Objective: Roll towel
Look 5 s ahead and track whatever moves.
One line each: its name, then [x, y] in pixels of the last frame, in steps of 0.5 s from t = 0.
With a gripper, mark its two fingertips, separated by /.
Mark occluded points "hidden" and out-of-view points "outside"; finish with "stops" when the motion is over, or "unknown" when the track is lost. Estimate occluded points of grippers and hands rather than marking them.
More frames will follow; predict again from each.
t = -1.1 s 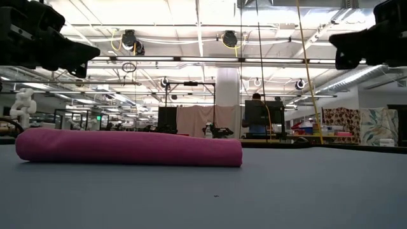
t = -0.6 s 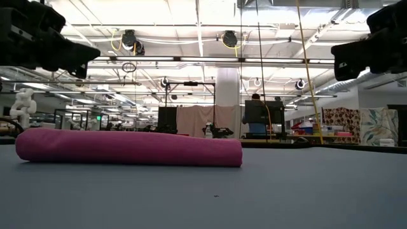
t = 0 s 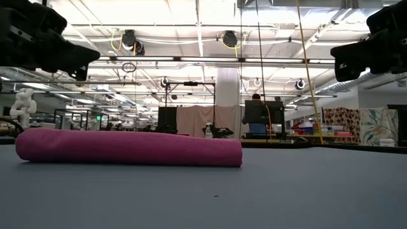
robot's left gripper: [97, 57]/[97, 57] [93, 53]/[93, 53] [90, 52]/[90, 52] [97, 57]/[97, 57] stops

